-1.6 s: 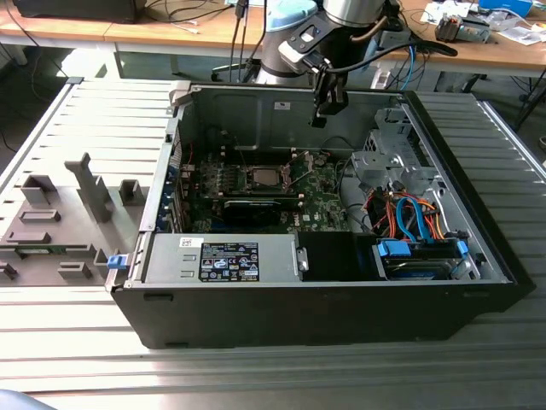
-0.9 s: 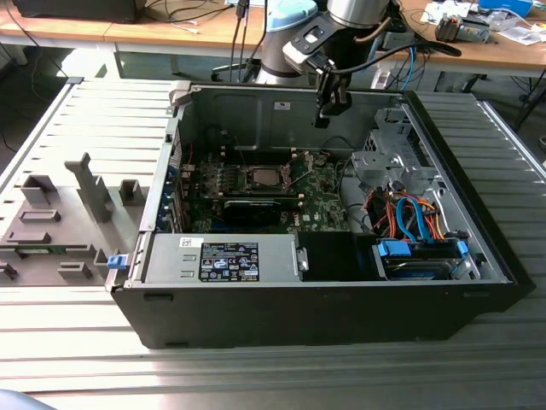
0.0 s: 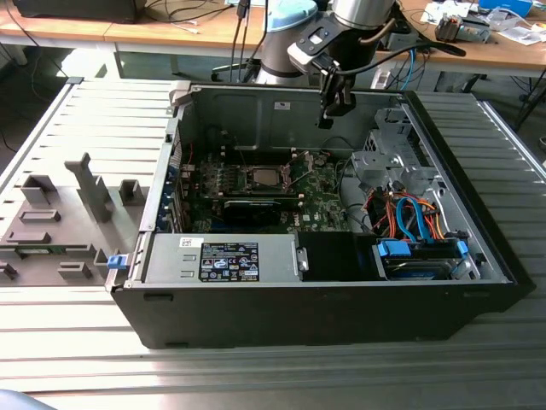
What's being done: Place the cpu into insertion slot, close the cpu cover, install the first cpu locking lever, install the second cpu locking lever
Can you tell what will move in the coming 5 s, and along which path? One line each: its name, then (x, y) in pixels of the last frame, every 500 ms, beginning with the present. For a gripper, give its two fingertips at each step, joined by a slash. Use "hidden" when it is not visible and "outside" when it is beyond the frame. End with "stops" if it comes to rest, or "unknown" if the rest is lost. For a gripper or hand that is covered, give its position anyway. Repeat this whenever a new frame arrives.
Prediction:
gripper: (323, 128)/(323, 128) (326, 128)/(326, 128) (328, 132)/(328, 132) (328, 135)/(328, 134) (327, 136)/(327, 136) (327, 138)/(327, 138) (327, 139)/(326, 139) stops

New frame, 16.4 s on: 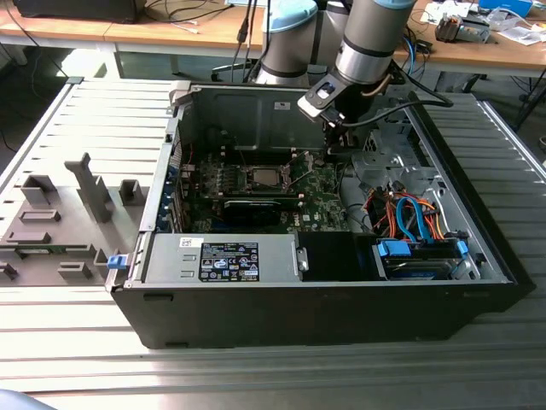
gripper: (326, 161)/(326, 161) (324, 161)/(323, 160) (321, 161)/(321, 160) (319, 161)/(319, 160) (318, 161)/(318, 160) (317, 161)/(317, 160) stops

